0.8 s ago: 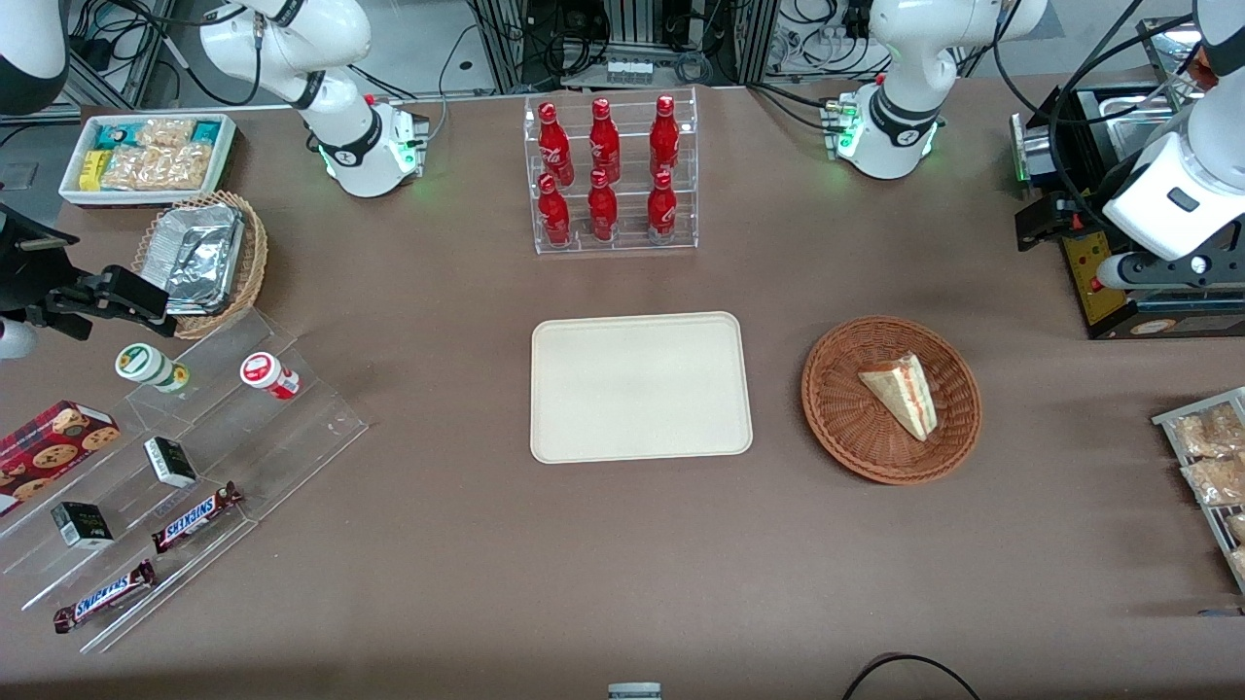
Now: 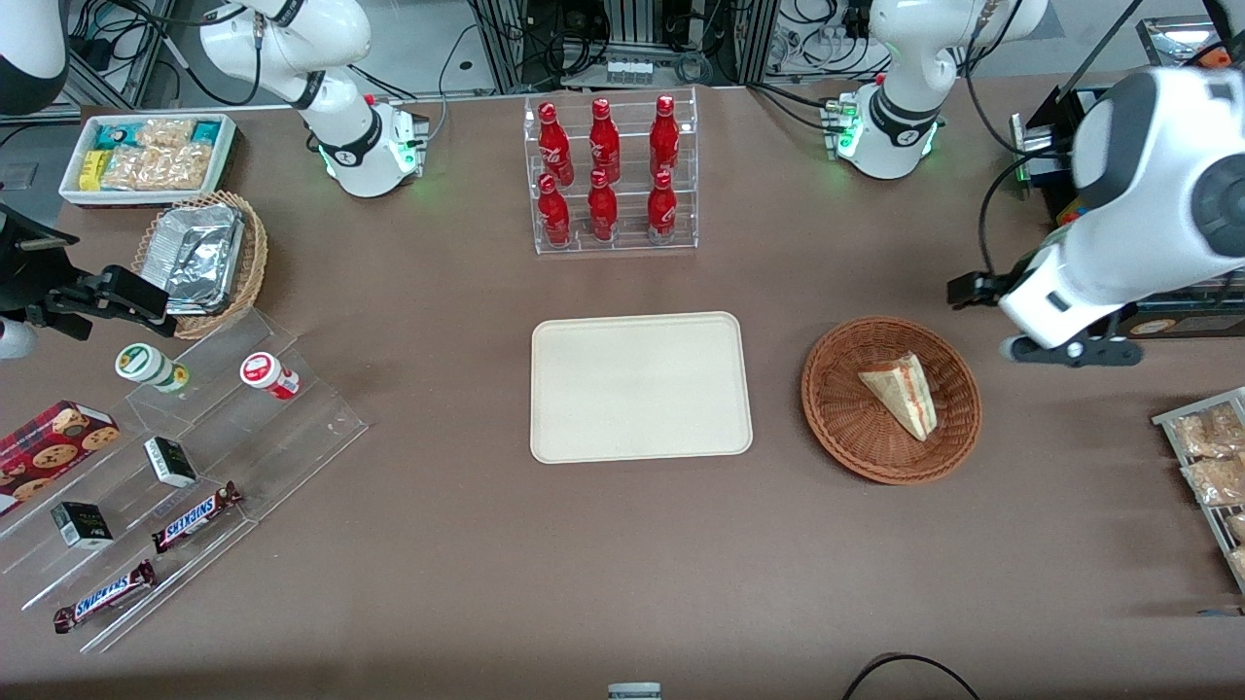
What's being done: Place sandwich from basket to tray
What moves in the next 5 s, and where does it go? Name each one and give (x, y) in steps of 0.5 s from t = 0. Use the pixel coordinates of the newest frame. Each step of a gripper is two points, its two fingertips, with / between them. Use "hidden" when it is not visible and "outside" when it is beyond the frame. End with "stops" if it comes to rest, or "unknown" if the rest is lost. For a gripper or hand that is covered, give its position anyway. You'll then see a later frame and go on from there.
triangular sandwich: (901, 393) (901, 393) (901, 393) (901, 393) (901, 393) (901, 393) (905, 394) (893, 390) (802, 400) (711, 398) (650, 395)
gripper: (957, 303)/(1028, 305) (911, 341)/(973, 345) (899, 356)/(956, 350) (893, 373)/(937, 344) (886, 384)/(924, 350) (880, 396)/(914, 365) (892, 384)/(902, 376) (903, 373)/(912, 368) (791, 373)/(801, 370) (691, 377)/(700, 375) (638, 372)/(646, 370)

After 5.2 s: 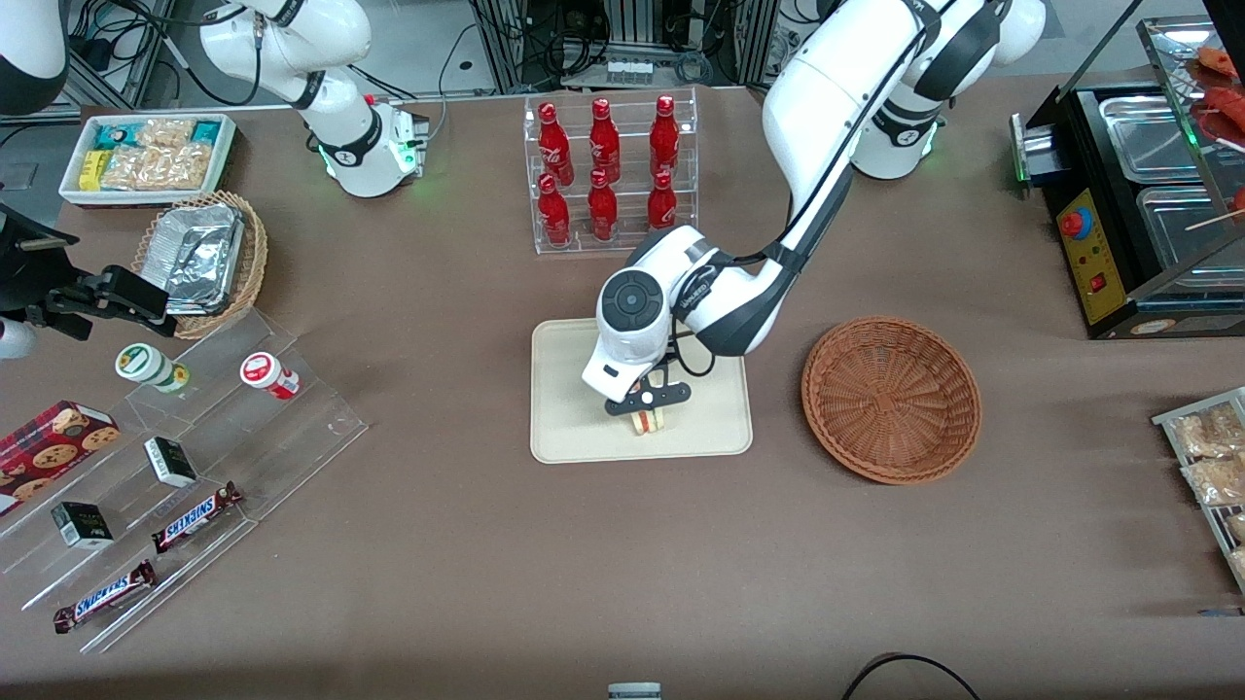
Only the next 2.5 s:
gripper: (635, 372)/(643, 371) (624, 376)/(639, 372) (605, 374)/(654, 363) (637, 350)/(696, 339) (731, 362)/(794, 352) (852, 356)/(920, 353)

